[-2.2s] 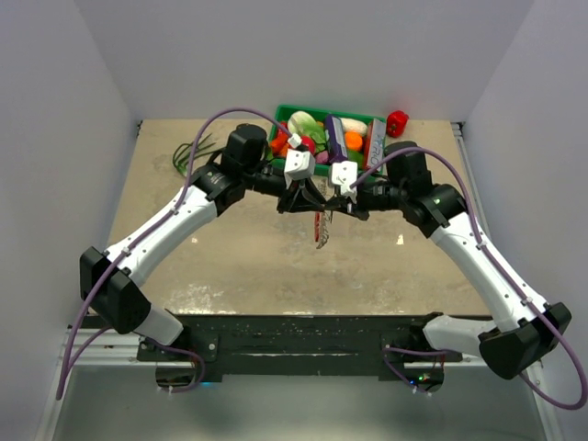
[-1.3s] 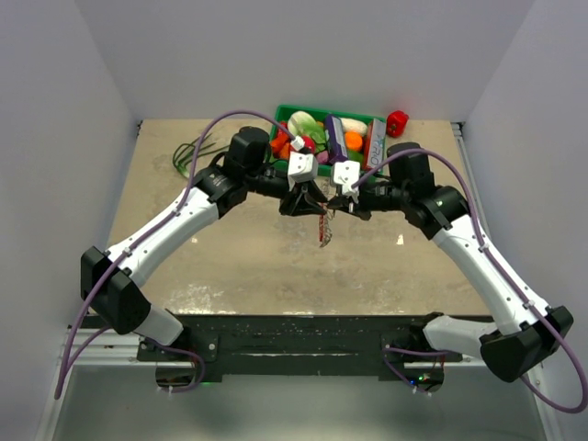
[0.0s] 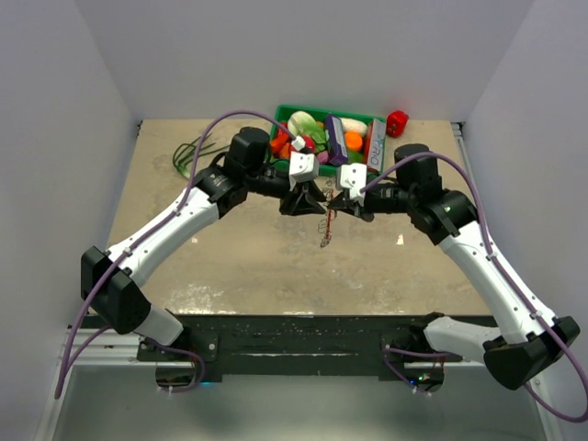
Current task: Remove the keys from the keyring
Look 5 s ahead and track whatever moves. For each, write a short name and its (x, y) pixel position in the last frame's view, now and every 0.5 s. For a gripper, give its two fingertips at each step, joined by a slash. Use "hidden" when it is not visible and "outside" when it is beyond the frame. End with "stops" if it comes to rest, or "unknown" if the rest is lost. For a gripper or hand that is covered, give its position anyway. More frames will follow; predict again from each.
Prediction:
robot's right gripper: (328, 205)/(328, 204) (327, 205)/(327, 204) (327, 204)/(327, 204) (328, 205)/(328, 205) (328, 205)/(328, 205) (328, 205)/(328, 204) (328, 204)/(328, 204) (327, 210)/(329, 198) (343, 208)/(345, 192) (335, 217)/(335, 206) (331, 218)/(331, 211)

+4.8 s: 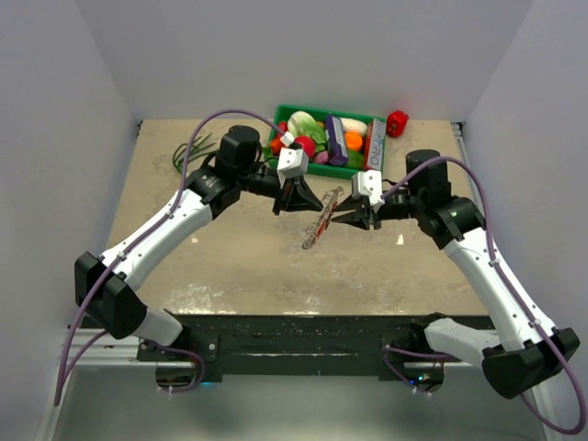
red-handled metal keyring with keys: (323, 218) (322, 218) (322, 217) (320, 212) (319, 208) (318, 207) (319, 207) (321, 209) (323, 211) (323, 211) (321, 217)
robot's left gripper: (322, 207)/(322, 207) (322, 207)/(322, 207) (322, 207)/(322, 207) (321, 200)/(321, 200) (319, 195)/(319, 195) (319, 195)/(319, 195) (319, 198)/(319, 198) (321, 198)/(321, 198) (322, 197)/(322, 197) (323, 201)/(323, 201) (323, 206)/(323, 206)
robot's right gripper: (332, 218)/(332, 210) (329, 210)/(329, 210) (329, 208)/(329, 208) (326, 205)/(326, 205) (326, 196)/(326, 196) (325, 193)/(325, 193) (321, 193)/(321, 193) (323, 193)/(323, 193) (312, 198)/(312, 198) (330, 189)/(330, 187) (331, 215)/(333, 202)

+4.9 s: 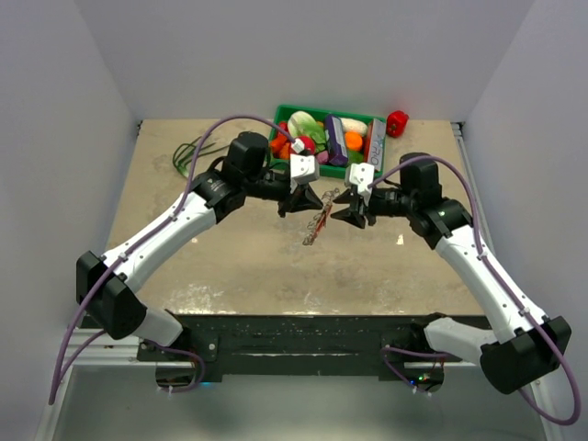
red-handled metal keyring with keys: (321, 217) (321, 216) (321, 216) (322, 217) (321, 216) (320, 213) (320, 215) (321, 218) (321, 224) (313, 229) (314, 235)
robot's left gripper: (323, 206)/(323, 206) (323, 208)/(323, 208) (323, 207)/(323, 207) (323, 207)/(323, 207) (322, 204)/(322, 204) (322, 204)/(322, 204) (322, 204)/(322, 204) (321, 207)/(321, 207) (322, 214)/(322, 214) (320, 220)/(320, 220) (320, 225)/(320, 225)
robot's right gripper: (331, 214)/(333, 202) (326, 213)/(327, 206) (325, 225)/(325, 213) (323, 224)/(323, 213) (324, 220)/(325, 205) (322, 217)/(323, 208) (324, 211)/(324, 211) (326, 212)/(326, 212) (325, 222)/(325, 222) (322, 229)/(322, 228) (322, 235)/(322, 235)

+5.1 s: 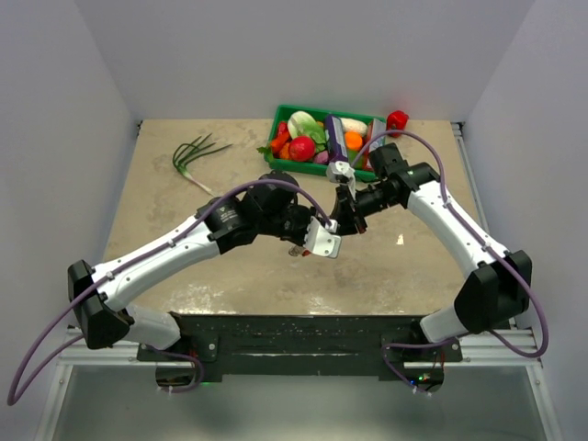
red-handled metal keyring with keys: (315, 236) (316, 242) (318, 244) (318, 246) (318, 247) (318, 247) (319, 246) (317, 246) (317, 251) (315, 257) (314, 259)
robot's left gripper: (320, 226)/(320, 226) (320, 231)/(320, 231) (320, 236)/(320, 236) (322, 235)/(322, 235) (322, 237)/(322, 237) (322, 237)/(322, 237) (321, 228)/(321, 228) (321, 227)/(321, 227) (319, 230)/(319, 230) (320, 237)/(320, 237) (317, 244)/(317, 244)
robot's right gripper: (322, 236)/(322, 235) (325, 239)/(325, 238) (327, 244)/(327, 243) (328, 244)/(328, 244) (330, 248)/(330, 248) (328, 246)/(328, 245) (325, 245)/(325, 245) (324, 244)/(324, 244) (325, 247)/(325, 246) (323, 252)/(323, 252) (323, 257)/(323, 257)

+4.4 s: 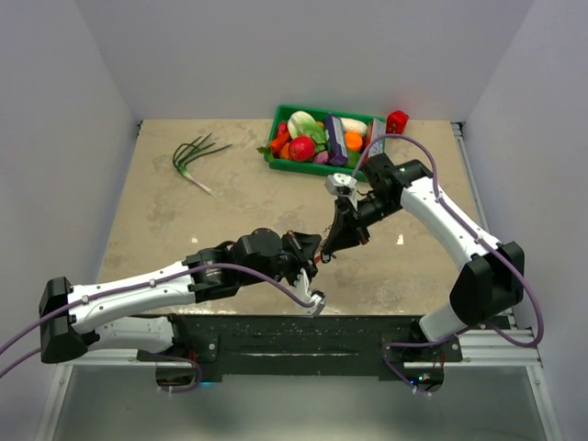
red-handled metal keyring with keys: (315, 257) (314, 259) (313, 261) (313, 261) (315, 260) (321, 256) (324, 253) (327, 260) (324, 255) (327, 252) (330, 249)
robot's left gripper: (319, 237)/(319, 237) (318, 242)/(318, 242) (318, 246)/(318, 246) (318, 246)/(318, 246) (316, 248)/(316, 248) (314, 253)/(314, 253) (315, 252)/(315, 252) (314, 263)/(314, 263) (315, 261)/(315, 261) (338, 219)/(335, 239) (321, 178)/(322, 217)
robot's right gripper: (323, 251)/(323, 251) (323, 256)/(323, 256) (321, 257)/(321, 257) (322, 256)/(322, 256) (323, 259)/(323, 259) (327, 259)/(327, 259) (328, 257)/(328, 257) (329, 251)/(329, 251) (330, 249)/(330, 249) (331, 244)/(331, 244) (334, 236)/(334, 235)

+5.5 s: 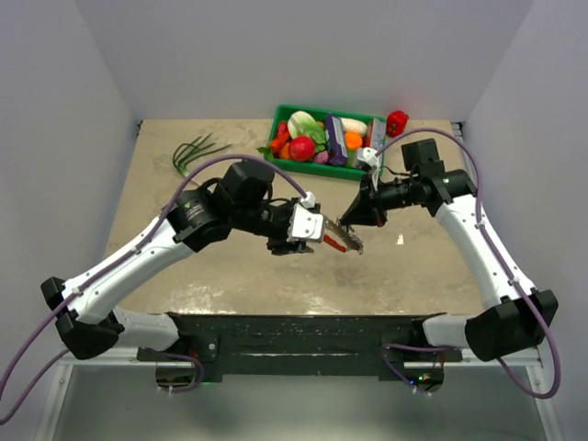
red-handled metal keyring with keys: (339, 234) (345, 224) (345, 227) (348, 224) (352, 221) (356, 220) (350, 222) (347, 222) (346, 217) (345, 221) (347, 222)
robot's left gripper: (317, 228)/(314, 250) (331, 225)/(330, 243) (339, 214)/(340, 231) (341, 212)/(342, 227) (347, 207)/(349, 214) (354, 209)/(354, 209) (348, 203)/(349, 206) (334, 180)/(338, 196) (336, 193)/(339, 217) (340, 202)/(341, 215) (345, 211)/(345, 221)
robot's right gripper: (341, 221)/(341, 220) (343, 207)/(343, 207) (343, 209)/(343, 208) (345, 207)/(345, 207) (348, 201)/(348, 201) stops

